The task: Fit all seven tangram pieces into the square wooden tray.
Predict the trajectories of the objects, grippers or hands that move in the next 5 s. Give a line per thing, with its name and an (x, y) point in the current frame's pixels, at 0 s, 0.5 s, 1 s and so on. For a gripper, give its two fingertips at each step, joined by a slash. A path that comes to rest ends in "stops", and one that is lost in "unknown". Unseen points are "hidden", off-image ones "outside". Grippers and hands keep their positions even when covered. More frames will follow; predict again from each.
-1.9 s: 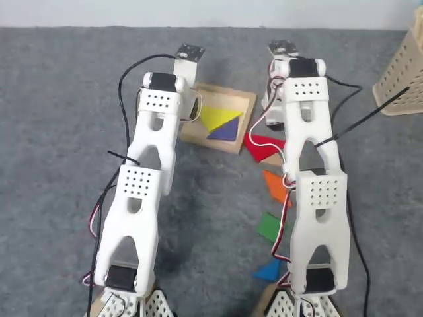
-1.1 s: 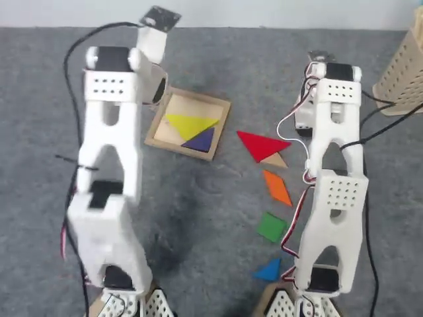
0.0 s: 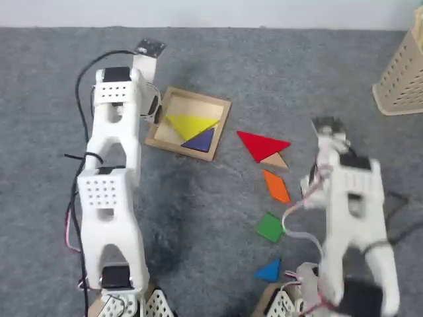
square wooden tray: (188, 123) (189, 124) (188, 124) (185, 147) (182, 165) (182, 165) (181, 166) (177, 168) (175, 170) (174, 171) (171, 173)
large yellow triangle: (190, 125) (190, 125) (188, 125) (185, 149) (182, 168) (182, 168) (181, 169) (176, 171) (174, 173) (173, 174) (169, 176)
purple triangle: (202, 141) (201, 141) (197, 141) (193, 168) (190, 189) (190, 189) (188, 189) (183, 192) (181, 193) (179, 195) (176, 196)
left gripper: (157, 124)/(149, 122) (159, 129)/(151, 128) (159, 126)/(152, 125) (156, 140)/(149, 138) (152, 154)/(145, 151) (148, 166)/(141, 163) (144, 175)/(137, 172) (139, 174)/(133, 171) (138, 177)/(131, 174) (136, 180)/(129, 177) (132, 182)/(125, 179)
right gripper: (308, 193)/(315, 193) (313, 228)/(320, 230) stops

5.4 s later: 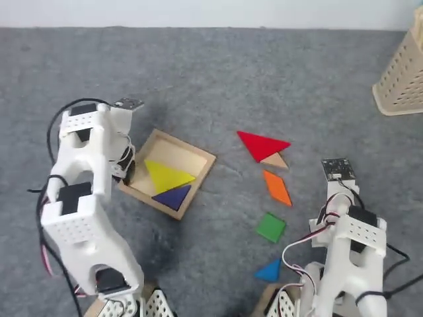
square wooden tray: (167, 174) (174, 176) (178, 178) (178, 178) (176, 180) (175, 182) (176, 184) (177, 186) (177, 186) (177, 186) (182, 177)
large yellow triangle: (166, 177) (172, 180) (176, 182) (175, 182) (173, 183) (171, 186) (172, 188) (172, 190) (172, 190) (172, 190) (180, 181)
purple triangle: (174, 197) (181, 201) (186, 203) (185, 202) (179, 203) (174, 206) (173, 209) (172, 211) (172, 211) (172, 211) (189, 199)
left gripper: (128, 184)/(120, 181) (150, 177)/(143, 174) (158, 168)/(151, 164) (150, 170)/(143, 167) (147, 174)/(140, 170) (145, 171)/(139, 167) (144, 168)/(137, 165) (139, 165)/(133, 162) (123, 162)/(116, 159) (120, 180)/(113, 176) (126, 181)/(119, 178)
right gripper: (313, 229)/(321, 230) (313, 229)/(321, 230) (313, 229)/(321, 230) (313, 229)/(321, 230) (313, 229)/(321, 230) (313, 229)/(320, 230) (312, 227)/(320, 229) (299, 224)/(306, 225) (233, 214)/(239, 209) (217, 196)/(223, 192) (226, 166)/(232, 162)

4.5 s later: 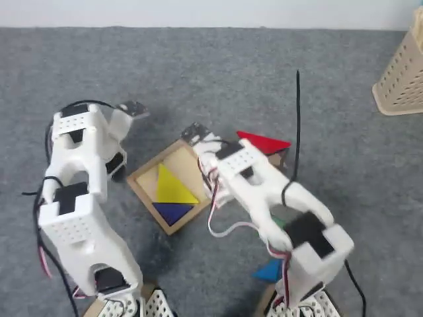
square wooden tray: (177, 186) (182, 177) (187, 169) stops
large yellow triangle: (172, 190) (180, 181) (187, 173) (188, 173) (187, 175) (186, 176) (186, 176) (186, 176) (186, 172) (186, 160) (185, 150)
purple triangle: (172, 211) (189, 199) (206, 186) (209, 184) (209, 184) (209, 184) (209, 184) (209, 184) (209, 179) (208, 166) (207, 156)
left gripper: (120, 180)/(113, 176) (126, 181)/(119, 178) (132, 183)/(126, 179) (146, 173)/(139, 170) (162, 161)/(155, 158) (177, 168)/(171, 165) (184, 180)/(178, 176) (179, 174)/(173, 170) (179, 186)/(172, 183) (183, 176)/(176, 173) (189, 166)/(183, 163)
right gripper: (217, 196)/(223, 192) (226, 166)/(232, 162) (235, 135)/(241, 132) (255, 148)/(262, 146) (279, 172)/(286, 170) (297, 194)/(305, 192) (304, 213)/(312, 211) (305, 223)/(312, 222) stops

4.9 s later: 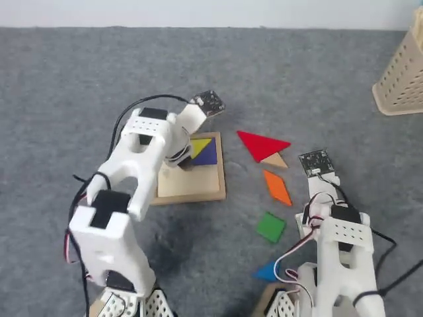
square wooden tray: (188, 168) (188, 168) (188, 168) (188, 168) (188, 168) (188, 168) (188, 168) (188, 168) (188, 170) (190, 173) (192, 176)
large yellow triangle: (185, 150) (186, 150) (186, 149) hidden hidden (186, 149) (187, 149) (187, 149) (187, 150) (190, 153) (192, 155)
purple triangle: (207, 156) (207, 155) (206, 156) (205, 160) (207, 161) (208, 162) (208, 175) (208, 175) (209, 183) (212, 191) (213, 194)
left gripper: (186, 168)/(180, 164) (202, 159)/(196, 155) (214, 153)/(208, 149) (213, 164)/(207, 160) (206, 166)/(200, 162) (195, 160)/(189, 157) (200, 190)/(194, 186) (202, 166)/(182, 152) (202, 173)/(189, 164) (182, 173)/(169, 167) (143, 168)/(128, 165)

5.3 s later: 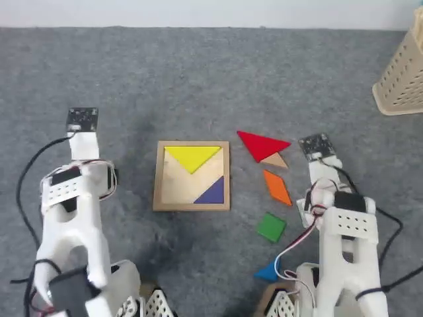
right gripper: (307, 211)/(315, 209) (278, 185)/(285, 182) (271, 145)/(278, 141) (262, 151)/(270, 144) (254, 158)/(261, 148) (253, 156)/(261, 145) (255, 152)/(263, 141) (255, 154)/(263, 143) (251, 163)/(260, 151) (256, 164)/(264, 151) (256, 152)/(264, 139)

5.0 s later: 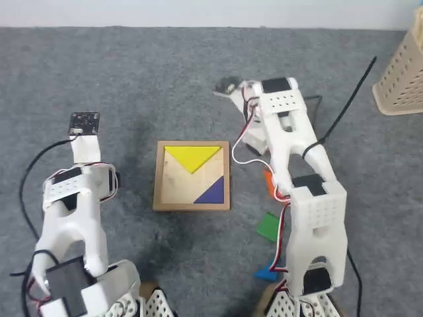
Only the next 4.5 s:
square wooden tray: (192, 176) (192, 176) (192, 176) (192, 176) (192, 176) (192, 176) (192, 176) (199, 176) (206, 176) (213, 176)
large yellow triangle: (192, 155) (192, 155) (192, 155) (192, 155) (192, 155) (192, 155) (192, 155) (198, 156) (204, 156) (210, 157)
purple triangle: (213, 194) (213, 194) (213, 194) (213, 194) (213, 194) (213, 194) (213, 194) (221, 194) (228, 194) (235, 193)
large red triangle: hidden (275, 147) (277, 148) (281, 150) (285, 152) (287, 156) (290, 160) (290, 162) stops
small tan triangle: hidden hidden hidden hidden (280, 170) (288, 176) (295, 182) hidden hidden hidden
left gripper: (118, 180)/(104, 182) (118, 180)/(104, 182) (117, 180)/(104, 182) (117, 180)/(104, 182) (119, 179)/(106, 180) (130, 175)/(117, 175) (141, 170)/(129, 169) (135, 175)/(123, 174) (129, 179)/(116, 178) (123, 184)/(110, 183)
right gripper: (256, 152)/(264, 139) (255, 147)/(263, 135) (257, 145)/(265, 134) (260, 146)/(268, 135) (265, 147)/(272, 135) (274, 144)/(281, 133) (282, 142)/(290, 131) (285, 155)/(292, 143) (288, 168)/(295, 156) (290, 180)/(297, 168)

